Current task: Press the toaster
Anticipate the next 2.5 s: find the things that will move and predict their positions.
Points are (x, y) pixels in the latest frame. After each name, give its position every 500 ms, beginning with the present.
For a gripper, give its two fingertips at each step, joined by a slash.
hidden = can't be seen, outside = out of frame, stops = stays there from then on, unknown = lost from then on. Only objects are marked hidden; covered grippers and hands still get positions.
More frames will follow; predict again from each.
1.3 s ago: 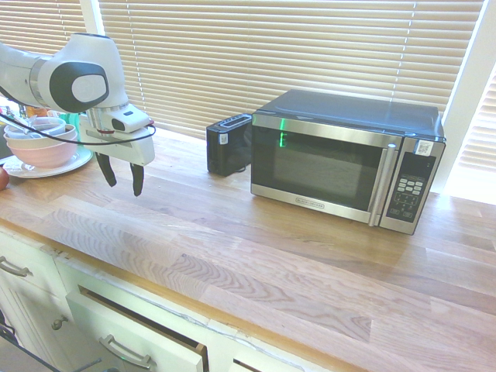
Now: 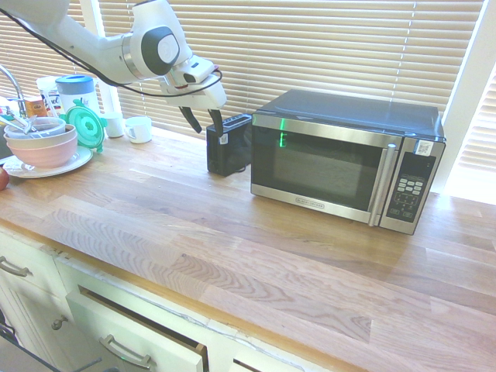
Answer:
gripper: (221, 133)/(200, 130) (219, 135)/(199, 132) (215, 133)/(200, 131) (212, 127)/(205, 126) (213, 124)/(213, 124) (217, 133)/(217, 133)

